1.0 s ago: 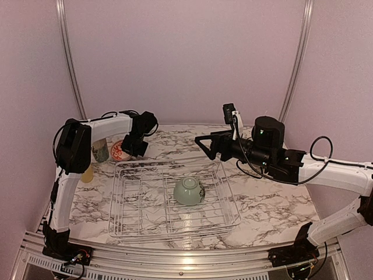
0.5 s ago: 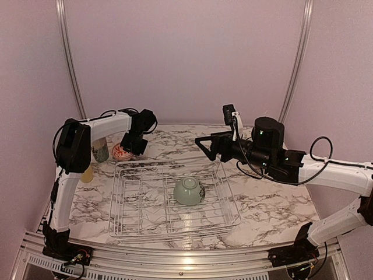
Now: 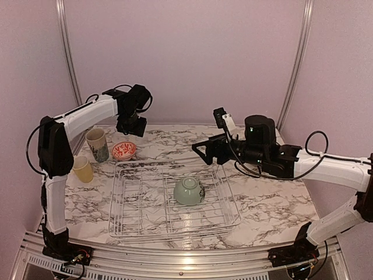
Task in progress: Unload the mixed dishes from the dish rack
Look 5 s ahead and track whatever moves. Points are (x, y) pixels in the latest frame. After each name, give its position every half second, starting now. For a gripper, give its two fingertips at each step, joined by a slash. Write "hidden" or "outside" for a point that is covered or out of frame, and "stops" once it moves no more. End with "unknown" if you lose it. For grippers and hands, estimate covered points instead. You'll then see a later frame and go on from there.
pale green bowl: (189, 191) (189, 191) (189, 191) (189, 191) (189, 191) (189, 191) (190, 191) (190, 190) (190, 183) (191, 170) (191, 155)
robot's left gripper: (127, 132)/(140, 135) (120, 116)/(140, 116) (121, 113)/(141, 111) (123, 118)/(142, 116) (122, 118)/(141, 116) (122, 119)/(141, 117) (122, 120)/(141, 118) (128, 130)/(146, 126) (137, 143)/(153, 137) (150, 145)/(161, 136) (178, 158)/(184, 146)
robot's right gripper: (193, 147)/(210, 140) (179, 171)/(195, 157) (182, 187)/(197, 172) (184, 189)/(196, 177) (185, 187)/(195, 178) (186, 186)/(195, 178) (187, 186)/(195, 178) (188, 185)/(197, 177) (190, 177)/(200, 170) (193, 164)/(202, 163) (198, 146)/(204, 148)

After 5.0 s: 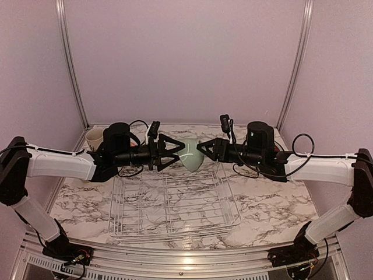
pale green bowl: (191, 155) (188, 150) (188, 150) (185, 154) (152, 134) (122, 134) (122, 138) (122, 143) (123, 147) stops
robot's left gripper: (178, 158)/(184, 146) (187, 149)/(187, 142) (188, 145)/(188, 144) (187, 149)/(187, 148) (158, 125)/(160, 125) (132, 138)/(134, 139) (130, 144)/(132, 145) (131, 147)/(133, 148) (130, 150)/(133, 151) (125, 130)/(137, 134) (94, 84)/(117, 81)
robot's right gripper: (198, 146)/(204, 148) (198, 143)/(203, 145) (198, 141)/(202, 144) (202, 133)/(210, 135) (211, 130)/(222, 131) (212, 133)/(224, 133) (212, 133)/(224, 134) (212, 133)/(224, 134) (212, 133)/(224, 134) (214, 132)/(230, 131) (249, 108)/(272, 108)

